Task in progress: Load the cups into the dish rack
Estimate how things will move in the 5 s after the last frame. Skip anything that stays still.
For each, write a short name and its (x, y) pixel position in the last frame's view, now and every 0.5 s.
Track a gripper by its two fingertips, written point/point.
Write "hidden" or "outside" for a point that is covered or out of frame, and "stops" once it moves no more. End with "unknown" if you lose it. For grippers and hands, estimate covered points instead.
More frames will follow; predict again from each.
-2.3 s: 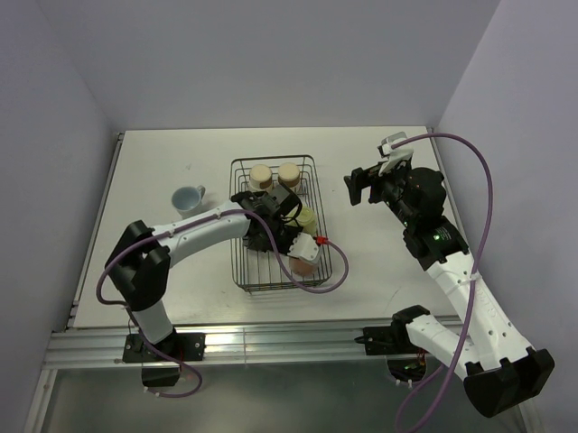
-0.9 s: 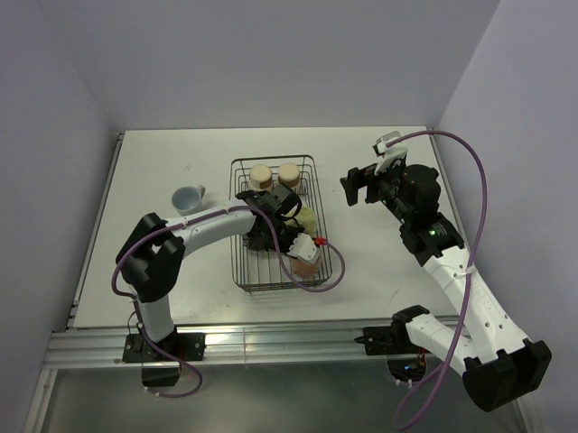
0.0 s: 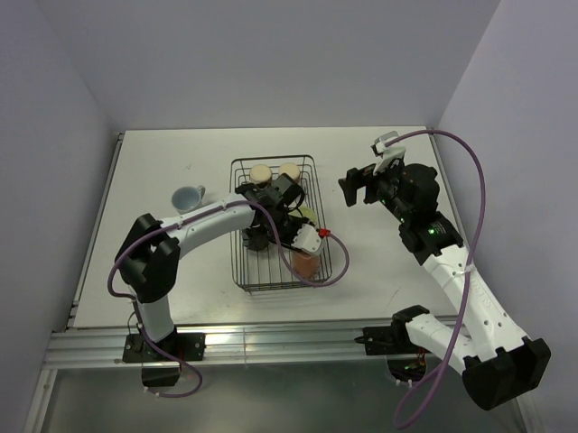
pale blue-gray mug: (189, 204) (189, 204) (189, 204) (189, 204) (189, 204) (190, 205) (194, 197) (200, 182) (212, 184) (221, 200) (236, 217)
robot's left gripper: (299, 238)/(294, 248) (287, 214)/(281, 230) (186, 163)/(197, 172) (166, 187)/(179, 189) (167, 194)/(179, 196) (177, 205)/(187, 206) (184, 206)/(187, 206) (197, 164)/(200, 167) (197, 175)/(201, 177) (219, 208)/(221, 209) (233, 218)/(235, 220)
robot's right gripper: (340, 179)/(370, 166) (339, 177)/(369, 163) (336, 178)/(366, 164) (336, 177)/(365, 163) (335, 177)/(365, 164) (335, 177)/(365, 163) (334, 176)/(364, 163) (314, 179)/(339, 164) (283, 206)/(294, 196) (264, 230)/(271, 220) (255, 245)/(259, 235)

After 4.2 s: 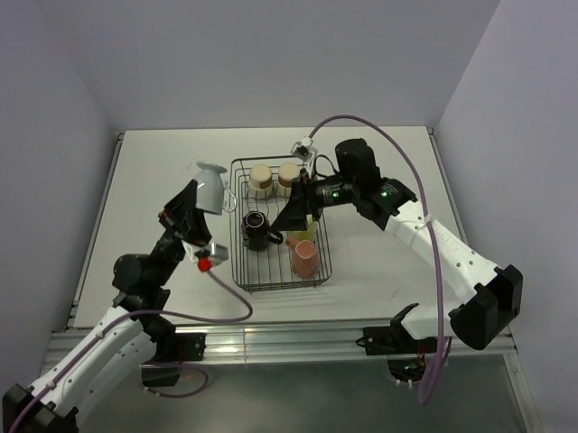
pale blue-gray mug: (211, 189) (226, 206) (241, 223) (244, 226) (245, 225) (245, 222) (252, 205) (266, 196) (267, 217) (258, 238) (262, 244)
robot's left gripper: (197, 181)/(200, 183) (227, 214)/(229, 215) (235, 219)/(237, 220) (238, 221)/(240, 222) (238, 218)/(240, 219) (235, 217)/(243, 222) (224, 213)/(242, 222) (188, 183)/(218, 203) (154, 159)/(197, 175) (182, 175)/(217, 183) (180, 170)/(214, 175)
robot's right gripper: (272, 226)/(280, 215) (259, 239)/(265, 229) (254, 245)/(258, 236) (252, 246)/(255, 239) (253, 244)/(254, 242) (254, 242)/(255, 240) (263, 222)/(264, 220) (280, 214)/(281, 211) (283, 228)/(284, 224) (276, 247)/(276, 242) (277, 256)/(279, 252)

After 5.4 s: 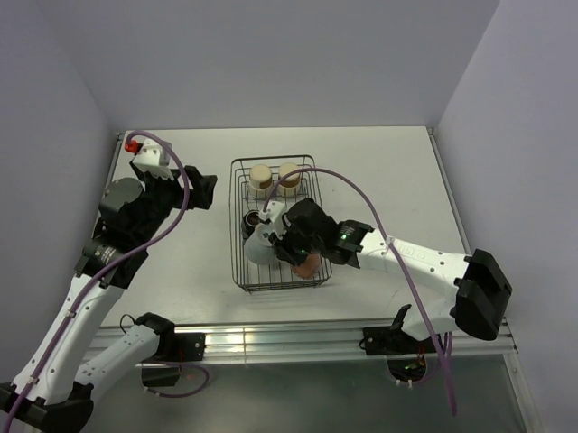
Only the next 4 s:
pale blue-gray mug: (263, 245) (260, 252) (261, 255) (262, 258) stops
robot's left gripper: (181, 170)/(215, 175) (185, 170)/(219, 176) (186, 174)/(220, 179) (187, 176)/(220, 182) (185, 177)/(218, 182) (185, 178)/(218, 184) (184, 179)/(218, 185) (185, 182)/(218, 188) (196, 174)/(226, 177)
robot's right gripper: (278, 256)/(280, 252) (275, 262)/(277, 257) (276, 263)/(278, 259) (276, 268)/(278, 264) (277, 270)/(279, 266) (274, 269)/(277, 262) (273, 270)/(277, 261) (273, 261)/(279, 249) (293, 207)/(319, 187)

